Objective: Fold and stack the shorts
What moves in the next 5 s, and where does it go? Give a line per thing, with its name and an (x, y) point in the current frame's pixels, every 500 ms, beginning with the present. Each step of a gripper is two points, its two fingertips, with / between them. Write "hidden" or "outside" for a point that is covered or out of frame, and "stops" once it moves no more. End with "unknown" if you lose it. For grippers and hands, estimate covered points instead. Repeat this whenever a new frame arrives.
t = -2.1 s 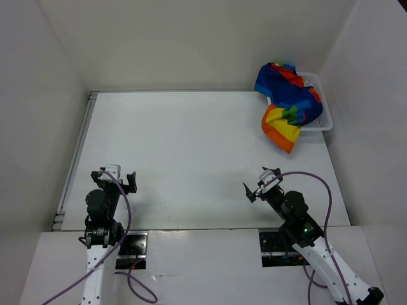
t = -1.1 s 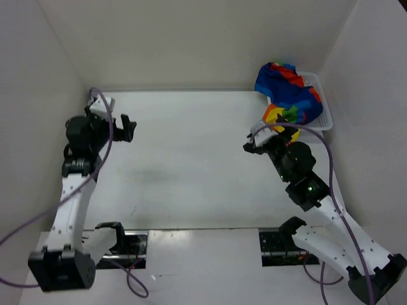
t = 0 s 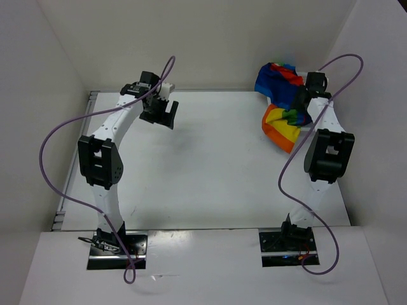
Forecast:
rainbow striped shorts: (288, 104) (284, 105) (267, 89) (216, 88) (172, 128) (172, 128) (173, 127) (174, 127) (175, 131) (183, 135) (184, 137)
robot's left gripper: (154, 123)/(172, 128) (154, 120)/(172, 125) (144, 95)/(164, 100) (107, 90)/(130, 92) (132, 104)/(152, 109) (176, 150)/(191, 161) (174, 163)/(187, 175) (172, 160)/(172, 160) (138, 146)/(138, 146) (138, 170)/(156, 177) (142, 169)/(156, 174)
robot's right gripper: (295, 109)/(307, 113) (299, 103)/(299, 103) (293, 33)/(293, 33) (178, 58)/(190, 59) (180, 82)/(199, 85) (203, 97)/(212, 99) (197, 107)/(202, 109) (204, 108)/(204, 108) (222, 112)/(222, 112) (226, 131)/(226, 131) (229, 138)/(229, 138)

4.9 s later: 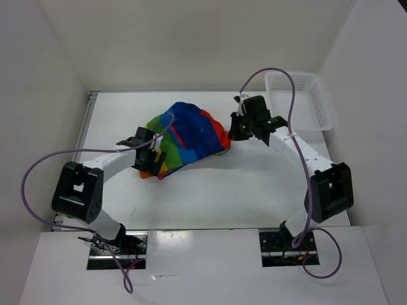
rainbow striped shorts: (184, 137) (184, 135) (190, 97) (147, 100) (102, 113) (146, 102) (214, 102) (226, 105) stops
robot's left gripper: (138, 167)/(156, 174) (150, 169)/(150, 169) (123, 71)/(123, 71) (97, 42)/(97, 42) (70, 35)/(70, 35) (151, 42)/(151, 42) (186, 45)/(186, 45) (203, 64)/(203, 64) (201, 66)/(201, 66) (199, 65)/(199, 65) (195, 65)/(195, 65)
robot's right gripper: (228, 137)/(228, 137) (231, 133)/(231, 133) (244, 54)/(244, 54) (246, 57)/(246, 57) (273, 52)/(273, 52) (238, 101)/(249, 99) (227, 104)/(242, 98) (228, 142)/(242, 129) (221, 150)/(234, 137) (223, 155)/(237, 146) (222, 151)/(235, 144)

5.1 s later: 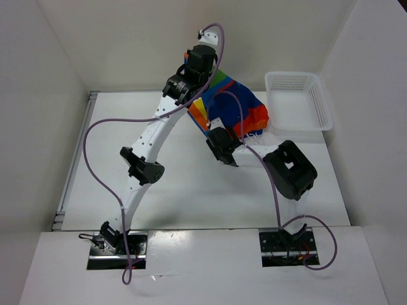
rainbow striped shorts: (226, 105) (226, 105) (223, 104) (201, 89) (187, 95) (196, 126) (205, 135) (203, 130) (204, 141) (205, 152) (202, 154)
robot's left gripper: (195, 65)/(195, 65) (194, 67)/(194, 67) (178, 67)/(178, 67) (142, 51)/(142, 51) (74, 11)/(74, 11) (166, 56)/(166, 56) (162, 72)/(162, 72) (164, 76)/(164, 76) (155, 135)/(155, 135) (159, 180)/(162, 184) (153, 146)/(170, 154)
robot's right gripper: (223, 150)/(236, 143) (229, 141)/(236, 138) (232, 135)/(232, 135) (240, 68)/(240, 68) (246, 61)/(246, 61) (249, 100)/(249, 100) (251, 106)/(251, 106) (252, 105)/(252, 105) (257, 127)/(257, 127) (259, 156)/(262, 142) (249, 134)/(262, 120)

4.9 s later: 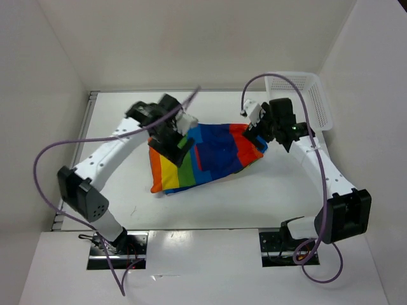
rainbow striped shorts: (202, 154) (202, 154) (204, 156) (191, 149) (187, 142) (186, 141) (185, 141) (185, 141) (190, 139) (190, 139) (193, 138)
robot's left gripper: (163, 155)/(179, 166) (143, 173)/(160, 172) (164, 184)/(173, 182) (150, 165)/(151, 165) (137, 151)/(148, 151) (130, 164)/(143, 163) (130, 173)/(142, 170) (139, 175)/(139, 175) (140, 157)/(140, 157) (139, 158)/(139, 158) (140, 160)/(140, 160)
robot's right gripper: (253, 141)/(265, 123) (245, 147)/(260, 141) (245, 156)/(254, 152) (227, 158)/(228, 158) (220, 137)/(231, 131) (234, 149)/(245, 150) (229, 154)/(241, 158) (234, 152)/(234, 152) (238, 150)/(240, 150) (239, 164)/(247, 164) (241, 161)/(243, 161)

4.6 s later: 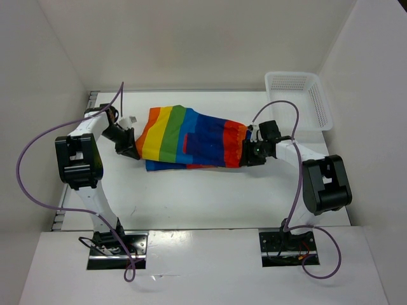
rainbow striped shorts: (190, 140) (194, 138) (199, 137) (202, 138) (202, 138) (201, 139) (202, 130) (199, 106) (196, 117) (199, 143) (195, 148)
robot's left gripper: (139, 159)/(139, 159) (140, 160)/(140, 160) (159, 141)/(159, 141) (158, 169)/(158, 169) (147, 170)/(159, 169) (150, 165)/(164, 163) (162, 169)/(162, 169) (141, 88)/(141, 88) (146, 147)/(146, 147) (148, 164)/(148, 164) (145, 172)/(145, 172)
robot's right gripper: (239, 165)/(247, 165) (242, 161)/(242, 161) (257, 124)/(257, 124) (262, 148)/(262, 148) (252, 152)/(266, 150) (248, 153)/(263, 151) (252, 148)/(252, 148) (246, 85)/(246, 85) (248, 134)/(248, 134) (250, 143)/(250, 143) (249, 158)/(262, 156)

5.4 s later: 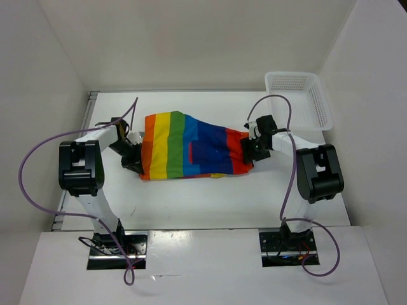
rainbow striped shorts: (193, 147) (191, 146) (190, 122) (184, 96) (194, 129) (200, 146) (201, 149) (201, 149) (207, 148) (215, 136) (218, 133)
robot's left gripper: (143, 174)/(143, 174) (143, 175)/(143, 175) (140, 138)/(140, 138) (129, 110)/(129, 110) (146, 171)/(146, 171) (138, 168)/(151, 166) (159, 144)/(172, 147) (202, 135)/(211, 140) (215, 142)/(224, 148) (202, 116)/(215, 123) (176, 147)/(189, 151)
robot's right gripper: (244, 163)/(255, 160) (243, 156)/(243, 156) (238, 123)/(238, 123) (239, 89)/(239, 89) (251, 157)/(251, 157) (255, 153)/(255, 153) (255, 151)/(255, 151) (255, 151)/(255, 151) (254, 140)/(254, 140) (263, 124)/(263, 124) (265, 123)/(265, 123)

